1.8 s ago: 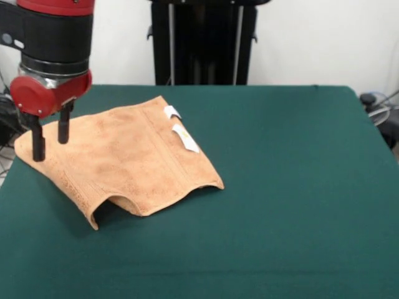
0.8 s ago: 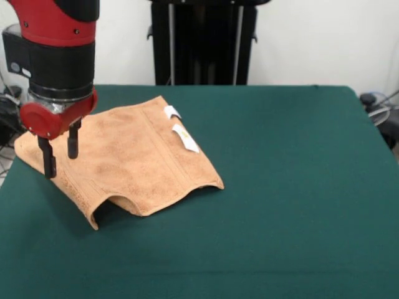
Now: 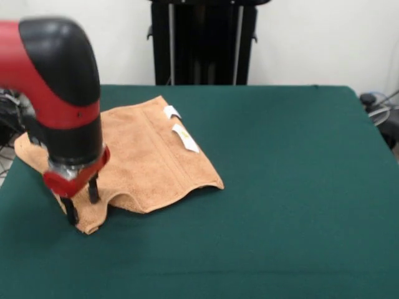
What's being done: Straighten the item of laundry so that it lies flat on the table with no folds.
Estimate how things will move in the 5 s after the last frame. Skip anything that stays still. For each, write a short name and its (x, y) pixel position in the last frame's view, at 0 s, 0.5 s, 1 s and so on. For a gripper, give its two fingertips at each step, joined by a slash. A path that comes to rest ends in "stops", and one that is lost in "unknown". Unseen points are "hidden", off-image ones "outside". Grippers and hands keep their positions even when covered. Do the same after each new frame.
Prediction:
orange towel: (122, 158) (121, 158) (121, 158) (119, 159) (118, 159) (118, 159) (118, 159) (117, 159) (117, 159) (116, 161) (114, 164)
robot gripper: (74, 223)/(94, 201) (69, 229)/(92, 206) (69, 229)/(91, 206) (70, 228)/(84, 212) (70, 227)/(82, 214) (70, 227)/(82, 214) (70, 227)/(81, 214) (70, 226)/(80, 214) (70, 226)/(80, 214) (67, 229)/(78, 216) (63, 228)/(73, 214)

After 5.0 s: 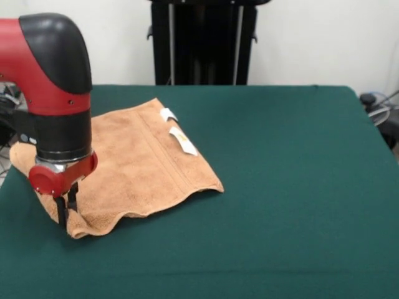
orange towel: (113, 164) (107, 166) (105, 168) (107, 168) (106, 169) (105, 170) stops
robot gripper: (63, 227)/(73, 213) (47, 209)/(57, 196) (43, 206)/(53, 192) (53, 209)/(62, 194) (52, 218)/(72, 202) (49, 220)/(70, 205) (45, 220)/(67, 206) (47, 213)/(69, 198) (56, 155)/(72, 142) (33, 51)/(49, 46) (0, 55)/(21, 55)

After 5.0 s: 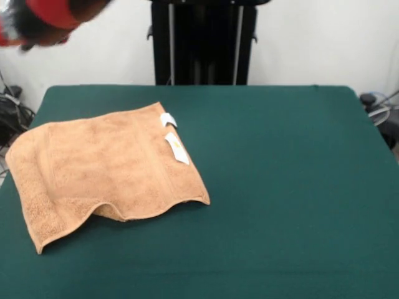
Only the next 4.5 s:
robot gripper: (0, 49)/(22, 49) (0, 111)/(4, 109) (0, 138)/(13, 133) (0, 155)/(22, 149) (0, 178)/(22, 173) (0, 190)/(14, 185) (0, 190)/(15, 185) (2, 182)/(31, 176) (8, 169)/(41, 162) (11, 162)/(46, 154)

